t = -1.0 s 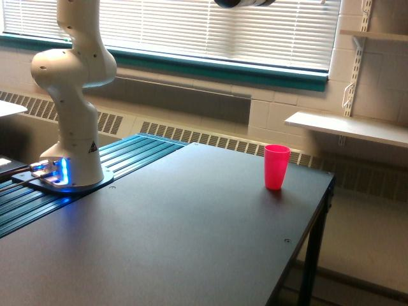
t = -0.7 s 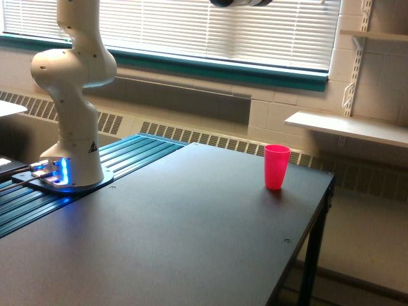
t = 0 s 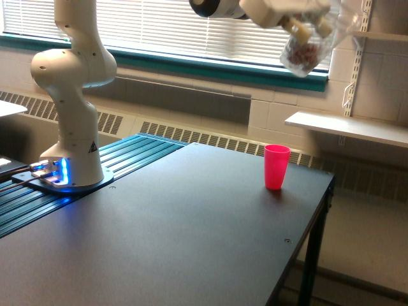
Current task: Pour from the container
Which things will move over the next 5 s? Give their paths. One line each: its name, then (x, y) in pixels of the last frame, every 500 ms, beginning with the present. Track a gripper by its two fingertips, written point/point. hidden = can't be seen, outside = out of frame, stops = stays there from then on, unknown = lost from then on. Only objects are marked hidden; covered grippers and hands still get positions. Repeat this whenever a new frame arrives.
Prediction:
clear plastic container: (317, 40) (309, 56) (300, 57) (286, 71) (271, 84) (254, 96) (249, 105) (254, 112) (257, 117) (260, 121) (261, 123)
pile of wrapped candies: (303, 55) (293, 69) (285, 69) (274, 81) (261, 93) (246, 104) (244, 112) (251, 118) (254, 124) (259, 129) (264, 134)
foil-wrapped candy: (307, 56) (298, 71) (289, 71) (278, 83) (265, 94) (252, 106) (251, 113) (255, 120) (259, 127) (264, 132) (268, 137)
gripper: (313, 34)/(315, 34) (306, 59)/(307, 58) (297, 60)/(298, 60) (284, 76)/(286, 76) (272, 85)/(274, 84) (255, 100)/(257, 99) (249, 108)/(251, 108) (253, 114)/(255, 113) (254, 120)/(256, 120) (261, 121)/(262, 121) (259, 123)/(261, 123)

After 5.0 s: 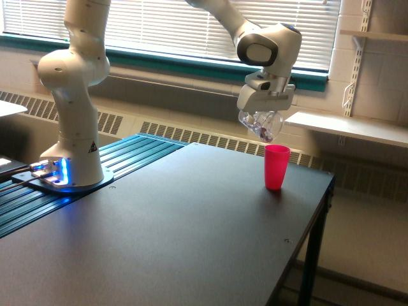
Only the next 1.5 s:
pile of wrapped candies: (265, 134) (265, 134) (270, 142) hidden
foil-wrapped candy: (268, 138) (267, 138) (270, 159) (268, 192)

